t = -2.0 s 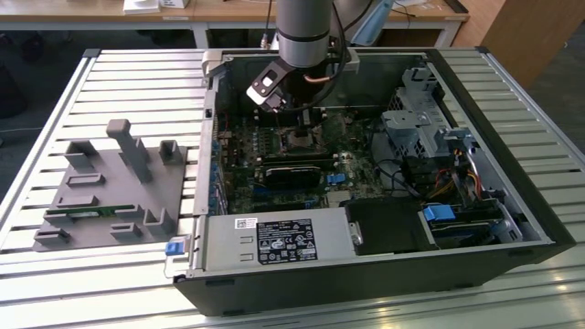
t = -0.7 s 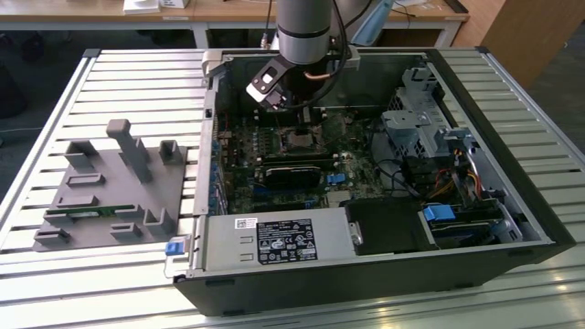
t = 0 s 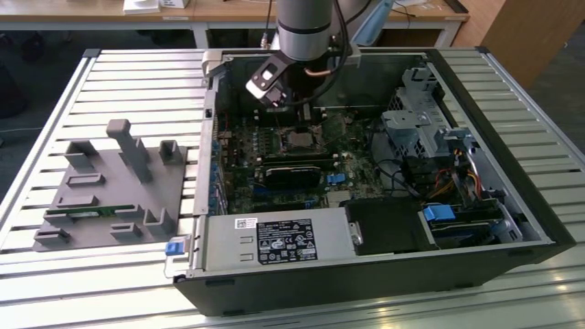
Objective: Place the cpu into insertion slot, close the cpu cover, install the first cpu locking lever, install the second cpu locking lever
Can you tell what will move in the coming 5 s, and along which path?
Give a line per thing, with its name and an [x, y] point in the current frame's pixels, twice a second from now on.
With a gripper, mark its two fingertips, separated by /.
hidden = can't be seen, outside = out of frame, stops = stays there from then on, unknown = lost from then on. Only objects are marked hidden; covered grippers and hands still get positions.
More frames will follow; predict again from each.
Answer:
gripper: [301, 137]/[301, 137] [301, 136]/[301, 136] [303, 135]/[303, 135] [303, 134]/[303, 134] [305, 134]/[304, 134] [307, 134]/[307, 134] [309, 134]/[309, 133] [309, 133]/[309, 133] [310, 132]/[309, 132] [312, 132]/[312, 132] [314, 130]/[314, 130]

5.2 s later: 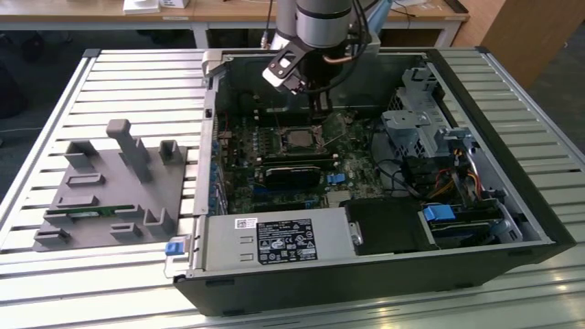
gripper: [315, 129]/[315, 129] [315, 125]/[315, 125] [316, 124]/[316, 123] [318, 123]/[318, 123] [321, 123]/[321, 123] [321, 122]/[321, 121] [323, 121]/[323, 121] [327, 121]/[327, 121] [327, 120]/[327, 120] [330, 120]/[330, 120] [336, 120]/[336, 120]

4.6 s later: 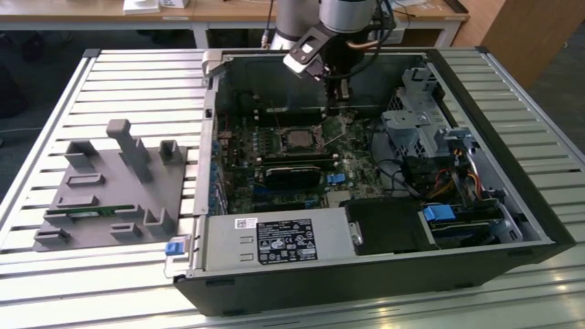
gripper: [332, 120]/[331, 120] [337, 120]/[337, 120] [339, 122]/[339, 121] [343, 122]/[343, 122] [345, 123]/[344, 123] [347, 123]/[346, 123] [349, 123]/[349, 123] stops

